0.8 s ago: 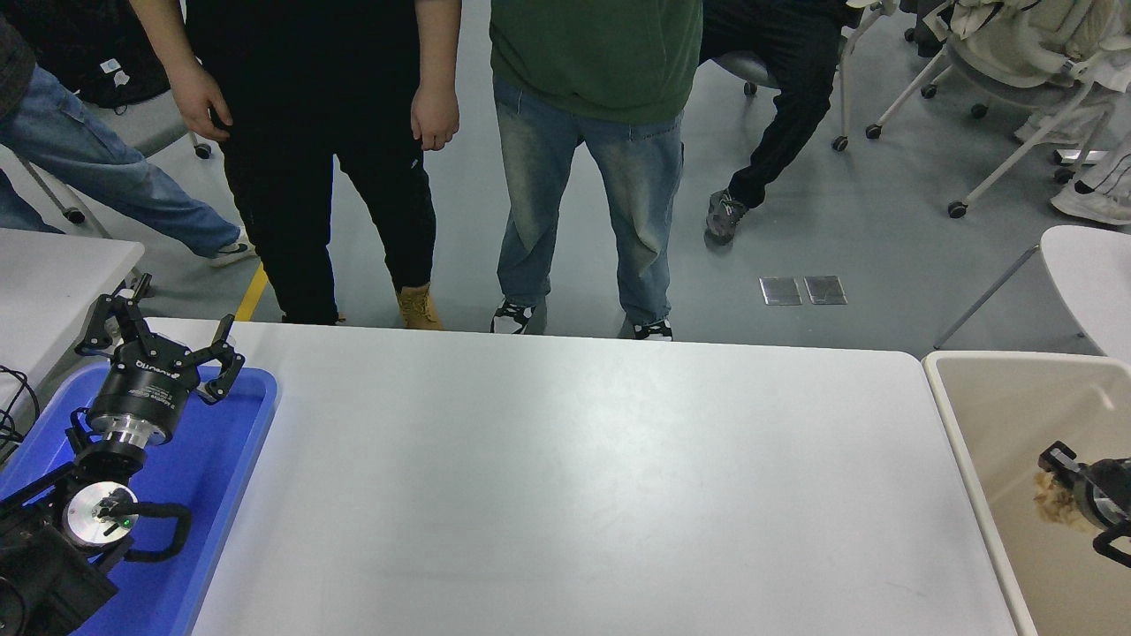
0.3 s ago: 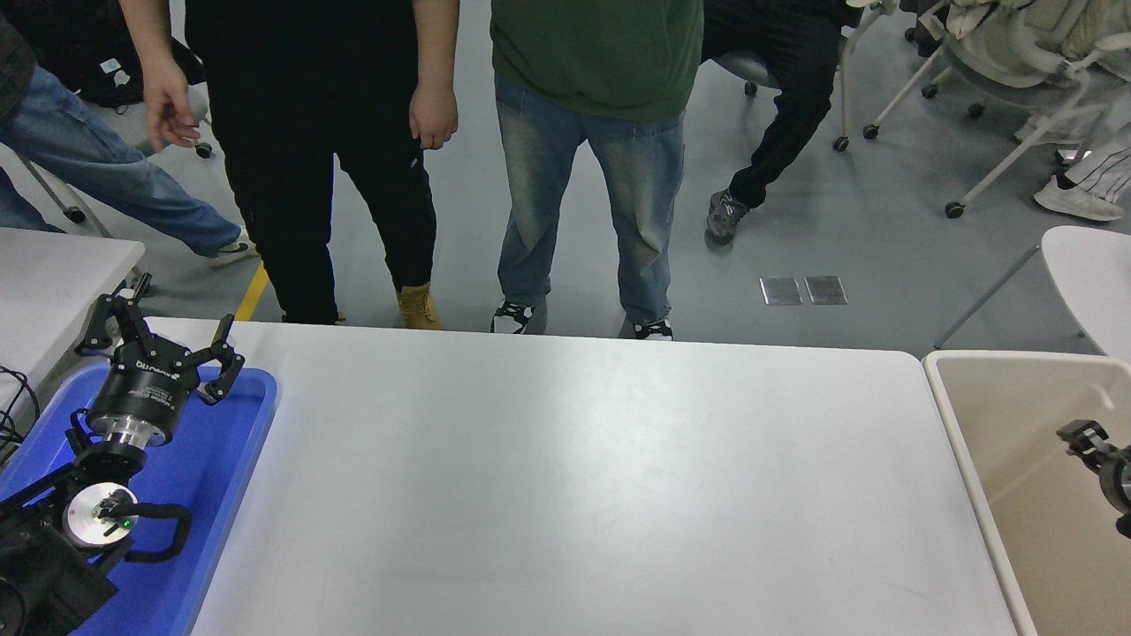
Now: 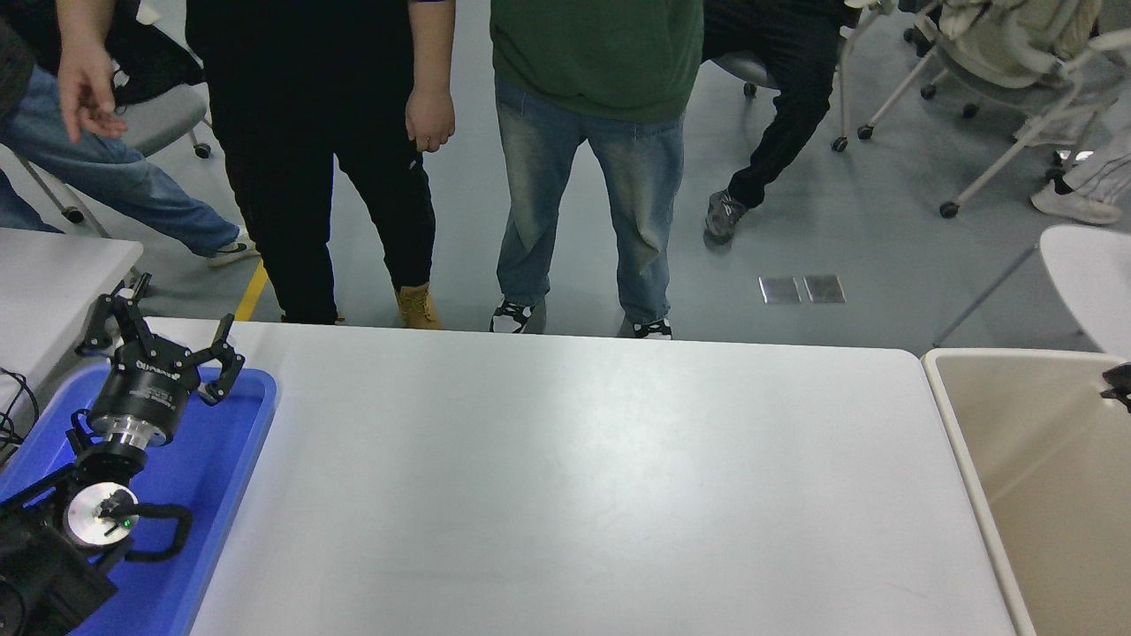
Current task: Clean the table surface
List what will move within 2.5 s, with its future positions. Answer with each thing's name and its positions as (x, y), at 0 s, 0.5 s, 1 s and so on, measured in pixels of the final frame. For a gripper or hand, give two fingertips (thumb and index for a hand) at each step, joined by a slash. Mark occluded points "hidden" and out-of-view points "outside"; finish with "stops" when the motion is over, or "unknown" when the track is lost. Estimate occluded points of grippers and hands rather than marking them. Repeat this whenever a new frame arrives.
human hand on the left: (111, 110)/(120, 134) (209, 122)/(208, 132) (224, 127)/(219, 139) (210, 138)/(206, 151) (184, 166)/(159, 214) outside
human hand on the right: (412, 138)/(421, 150) (421, 136)/(431, 147) (408, 141)/(419, 154) (422, 138)/(433, 148) (401, 111)/(410, 122) (373, 110)/(382, 120)
robot's right gripper: (1107, 405)/outside (1058, 317)/(1073, 391) (928, 296)/(910, 367) (868, 301)/(835, 365) (861, 295)/(823, 358) (865, 284)/(815, 345)

